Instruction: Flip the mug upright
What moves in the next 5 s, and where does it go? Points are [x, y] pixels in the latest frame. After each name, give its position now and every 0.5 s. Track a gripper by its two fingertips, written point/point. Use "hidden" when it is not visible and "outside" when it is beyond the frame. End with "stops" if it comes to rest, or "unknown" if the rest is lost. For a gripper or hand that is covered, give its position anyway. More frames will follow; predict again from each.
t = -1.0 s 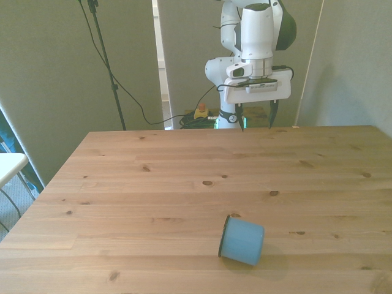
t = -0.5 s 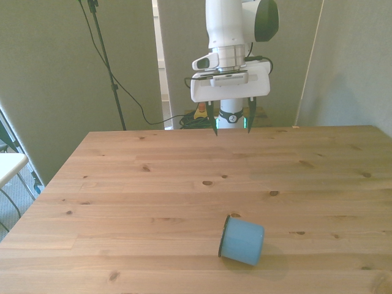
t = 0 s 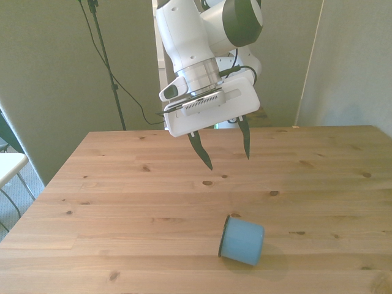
blue enamel mug: [241, 241] [241, 241] [241, 241] [241, 241] [241, 241] [241, 241] [243, 245] [239, 235] [225, 199] [195, 190] [190, 202]
gripper: [212, 164]/[245, 155] [184, 192]/[215, 181] [193, 218]/[223, 205] [212, 228]/[243, 213] [221, 230]/[249, 215] [229, 229]/[247, 220] [238, 222]/[243, 219] [242, 213]/[242, 213] [234, 165]/[234, 165] [210, 174]/[210, 174] [204, 189]/[204, 189]

